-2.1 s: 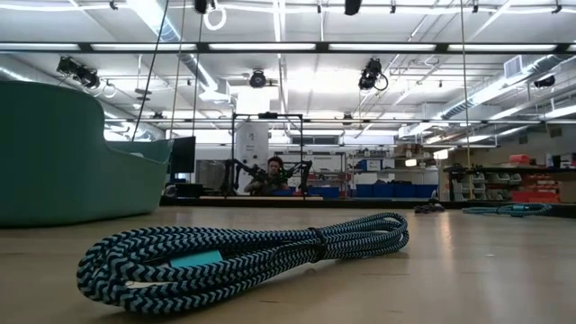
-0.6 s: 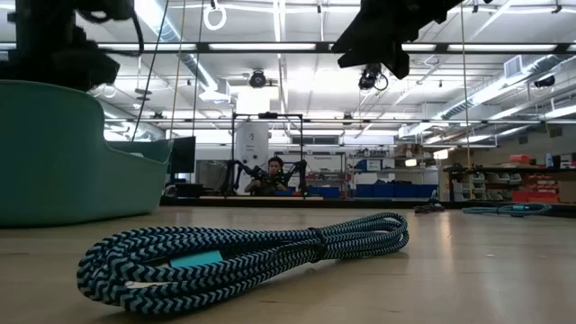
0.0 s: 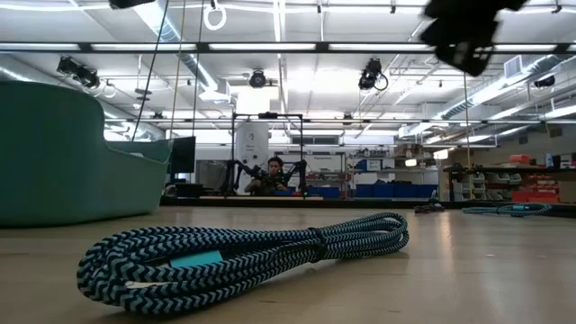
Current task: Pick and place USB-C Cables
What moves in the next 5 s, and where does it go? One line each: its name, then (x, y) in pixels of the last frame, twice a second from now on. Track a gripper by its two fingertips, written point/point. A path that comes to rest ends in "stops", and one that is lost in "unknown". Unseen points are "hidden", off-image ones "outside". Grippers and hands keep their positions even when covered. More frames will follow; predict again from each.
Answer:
blue and black braided cable: (243, 261) (243, 261) (240, 239) (237, 216) hidden hidden hidden hidden hidden hidden hidden
teal coiled cable: (508, 210) (508, 210) (508, 210) (508, 210) (508, 210) (508, 210) (508, 210) (508, 210) (508, 210) (509, 210) (476, 190)
robot's left gripper: outside outside (327, 138)/(374, 101) (280, 250)/(299, 250) (236, 75)/(239, 74) (111, 89)/(114, 89) (102, 168)/(111, 165) (116, 111)/(130, 96) (180, 31)/(188, 15) (184, 36)/(195, 20) (193, 41)/(206, 27)
robot's right gripper: (423, 24)/(419, 46) outside outside outside (550, 52)/(533, 69) (420, 50)/(421, 63) (374, 33)/(378, 45) (425, 80)/(429, 83) (464, 156)/(466, 156) (477, 204)/(487, 200) (483, 217)/(484, 217)

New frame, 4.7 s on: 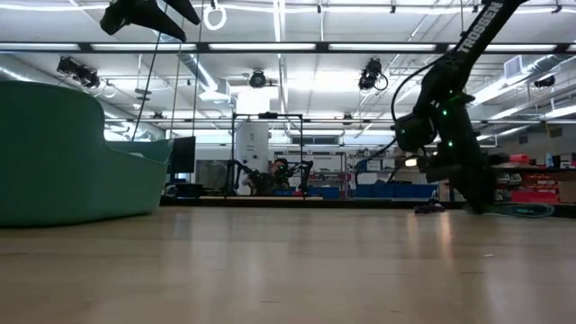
teal coiled cable: (509, 210) (454, 177) (364, 103) (251, 3) (234, 1) (168, 34) (95, 76) hidden hidden hidden hidden
robot's left gripper: (187, 37)/(199, 22) (194, 42)/(206, 29) (219, 19)/(227, 3) (253, 1)/outside (253, 1)/outside (199, 29)/(200, 27) (87, 90)/(89, 90) (40, 117)/(63, 118) (95, 105)/(125, 94) (206, 62)/(220, 45) (221, 76)/(236, 58)
robot's right gripper: (484, 214)/(493, 211) (473, 205)/(474, 205) outside outside outside outside (304, 40)/(305, 47) (349, 40)/(350, 45) (387, 145)/(390, 147) (426, 197)/(437, 198) (425, 209)/(440, 209)

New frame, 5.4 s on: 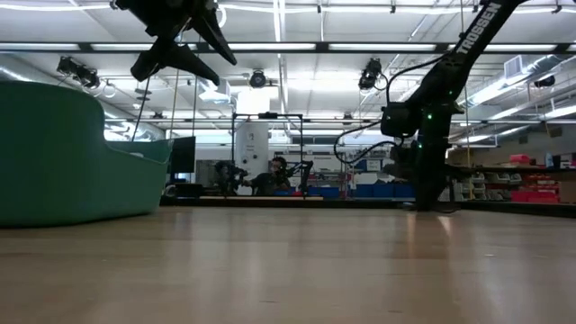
dark purple coiled cable: (428, 207) (366, 175) (270, 56) (249, 4) (183, 22) (79, 61) hidden hidden hidden hidden hidden
robot's left gripper: (222, 79)/(236, 62) (222, 78)/(236, 61) (207, 24)/(215, 3) outside outside outside outside outside outside (170, 8)/outside (170, 9)/outside
robot's right gripper: (421, 215)/(426, 215) (371, 196)/(372, 196) (270, 48)/(270, 50) outside (182, 19)/(183, 21) (97, 50)/(98, 54) (94, 45)/(105, 68) (172, 42)/(184, 60) (342, 46)/(343, 60) (432, 8)/(427, 34) (474, 7)/(463, 32)

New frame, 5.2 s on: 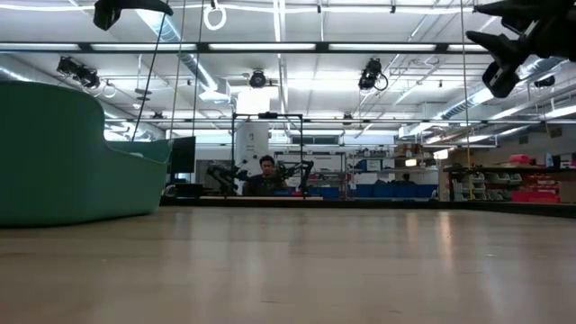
robot's left gripper: (173, 9)/outside (203, 14)/outside (205, 11)/(209, 1) (150, 30)/(150, 30) (146, 53)/(146, 53) (148, 77)/(146, 75) stops
robot's right gripper: (475, 14)/(463, 37) (449, 59)/(447, 64) (449, 84)/(447, 87) stops

